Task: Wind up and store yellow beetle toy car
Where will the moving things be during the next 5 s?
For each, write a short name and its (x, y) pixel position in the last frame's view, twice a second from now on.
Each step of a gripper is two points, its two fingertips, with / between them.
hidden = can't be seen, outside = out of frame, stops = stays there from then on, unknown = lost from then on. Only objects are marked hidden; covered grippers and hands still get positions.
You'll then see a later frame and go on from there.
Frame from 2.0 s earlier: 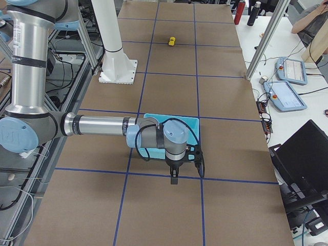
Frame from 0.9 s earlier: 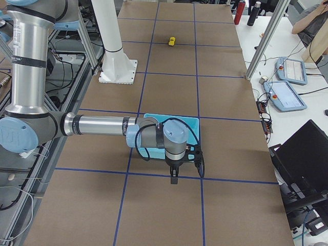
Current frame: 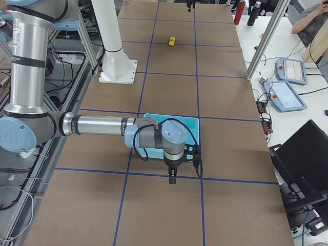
robot's left gripper: (195, 8)/(190, 11) (190, 15)/(184, 18) (187, 21)/(179, 23) (188, 22)/(178, 23) (186, 22)/(176, 23) (184, 29)/(174, 29) (179, 37)/(170, 36) (179, 38)/(169, 38) stops

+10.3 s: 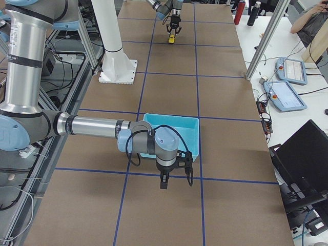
yellow beetle toy car: (172, 39) (172, 37) (172, 36) (173, 35) (173, 34) (173, 32) (174, 33) (173, 35) (173, 37) (169, 54) (166, 74)
robot's left gripper: (175, 37)/(170, 36) (175, 36)/(171, 35) (176, 34)/(171, 34) (176, 33)/(171, 33) (176, 32)/(172, 31) (177, 31)/(172, 30) (177, 29)/(173, 29) (177, 28)/(173, 28) (180, 27)/(171, 26) (181, 26)/(172, 25) (183, 25)/(175, 24)

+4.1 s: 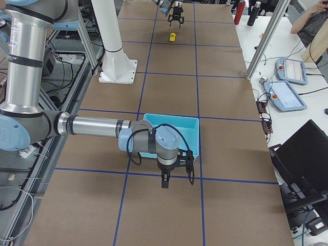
yellow beetle toy car: (173, 37) (169, 57) (165, 77) (161, 97) (161, 100) hidden hidden hidden (161, 100) stops
robot's left gripper: (180, 27)/(171, 26) (181, 26)/(172, 25) (184, 24)/(175, 23) (190, 12)/(183, 14) (193, 1)/(189, 5) outside/(191, 1) outside/(191, 0) outside outside stops
robot's right gripper: (166, 166)/(165, 185) (166, 167)/(165, 185) (167, 166)/(165, 185) (167, 166)/(166, 184) (173, 161)/(174, 180) (183, 148)/(187, 165) (191, 131)/(197, 146) (188, 106)/(196, 119) (183, 85)/(193, 94) (174, 84)/(186, 90) (164, 82)/(177, 87)

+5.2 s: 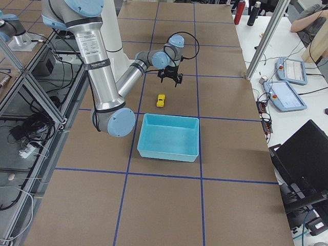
yellow beetle toy car: (161, 100) (161, 100) (161, 100) (161, 100) (161, 100) (162, 101) (165, 105) (168, 108) (170, 114) (172, 131) (173, 141)
robot's right gripper: (163, 82)/(175, 86) (156, 89)/(168, 92) (154, 95)/(167, 97) (154, 99)/(166, 101) (155, 101)/(167, 103) (158, 102)/(167, 103) (165, 100)/(172, 100) (167, 101)/(175, 101) (167, 115)/(175, 117) (166, 128)/(174, 131) (165, 127)/(179, 132)

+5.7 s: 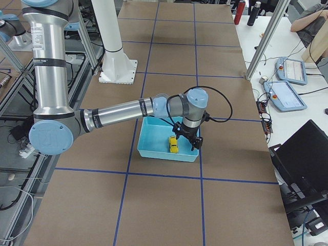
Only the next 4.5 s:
robot's right gripper: (178, 139)/(191, 149) (184, 153)/(188, 171) (178, 168)/(175, 188) (177, 170)/(174, 190) (177, 168)/(173, 188) (175, 166)/(172, 186) stops

